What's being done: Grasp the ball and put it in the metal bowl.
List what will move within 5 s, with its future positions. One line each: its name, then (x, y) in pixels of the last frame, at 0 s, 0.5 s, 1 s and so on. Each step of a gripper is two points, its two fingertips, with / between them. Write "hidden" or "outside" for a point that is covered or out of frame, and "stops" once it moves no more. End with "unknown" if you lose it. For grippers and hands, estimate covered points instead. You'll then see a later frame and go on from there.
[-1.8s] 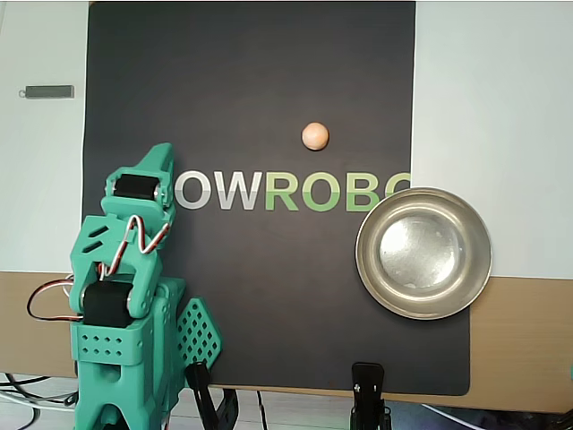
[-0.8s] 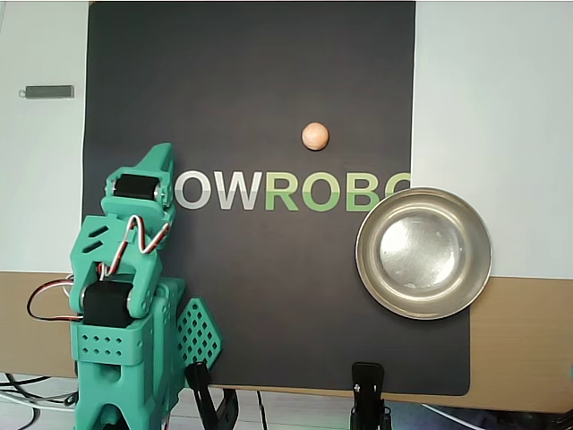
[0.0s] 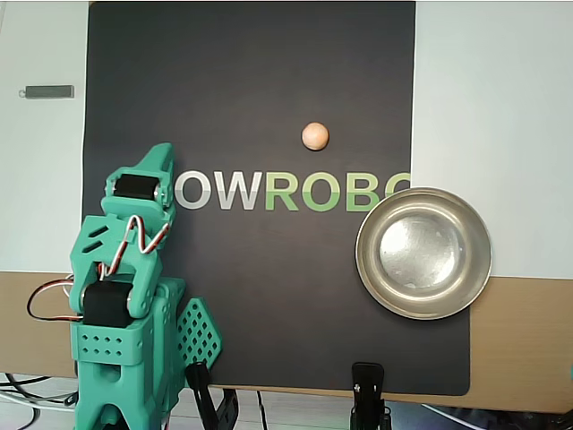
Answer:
teal robot gripper: (166, 144)/(165, 150) (166, 144)/(165, 150) (166, 144)/(165, 150) (168, 146)/(167, 152) (176, 146)/(175, 151) (208, 137)/(206, 142) (239, 127)/(237, 132) (271, 122)/(268, 127) (295, 120)/(292, 124) (310, 129)/(307, 134) (317, 138)/(315, 142)

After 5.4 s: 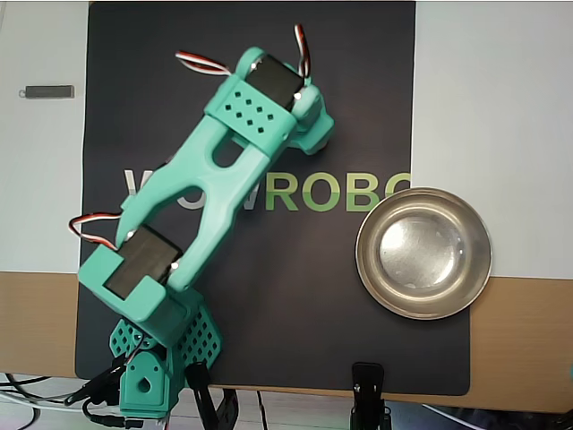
teal robot gripper: (309, 131)/(306, 135) (313, 125)/(311, 129) (315, 124)/(312, 128) (315, 124)/(310, 132) (315, 124)/(302, 141) (317, 125)/(301, 146) (318, 126)/(300, 148) (320, 127)/(300, 150) (319, 128)/(299, 152) (314, 133)/(294, 157) (313, 135)/(294, 159)

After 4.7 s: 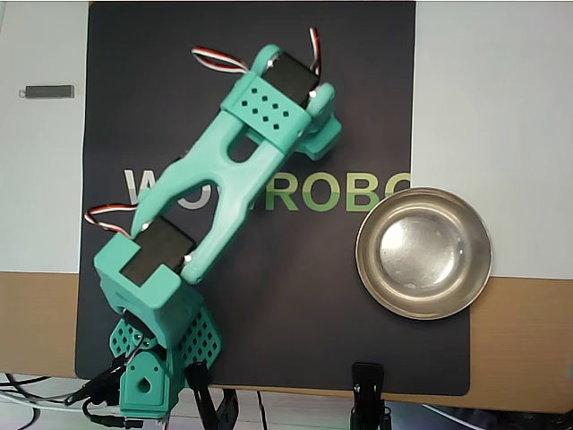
teal robot gripper: (311, 136)/(291, 159) (315, 135)/(295, 158) (319, 134)/(300, 157) (322, 135)/(303, 159) (324, 133)/(304, 156) (326, 131)/(305, 154) (327, 130)/(305, 152) (323, 128)/(304, 149) (325, 130)/(306, 150) (326, 139)/(307, 158) (326, 154)/(306, 174)

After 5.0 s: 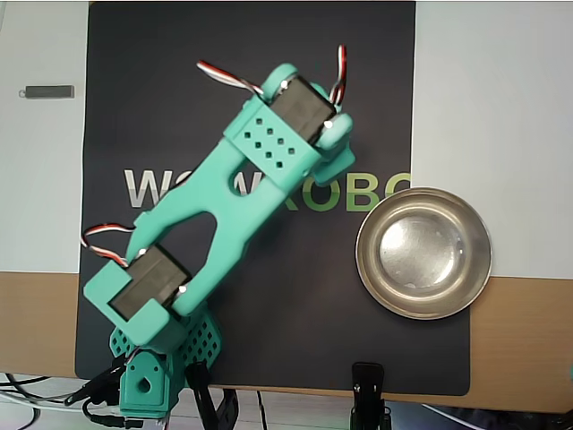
teal robot gripper: (326, 154)/(306, 174) (369, 173)/(347, 189) (401, 199)/(376, 213) (423, 232)/(397, 243) (434, 259)/(408, 268) (439, 265)/(412, 273) (439, 261)/(412, 269) (439, 259)/(412, 267) (439, 259)/(412, 267) (439, 259)/(410, 267) (439, 259)/(404, 270)

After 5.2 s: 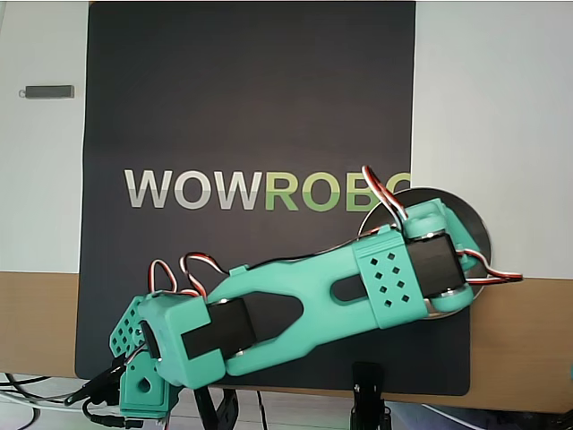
teal robot gripper: (439, 259)/(401, 271) (439, 259)/(401, 271) (439, 259)/(401, 271) (430, 246)/(393, 259) (392, 209)/(358, 229) (312, 171)/(286, 201) (219, 143)/(204, 178) (164, 119)/(158, 152) (145, 118)/(142, 138) (143, 126)/(142, 137) (148, 134)/(147, 143)

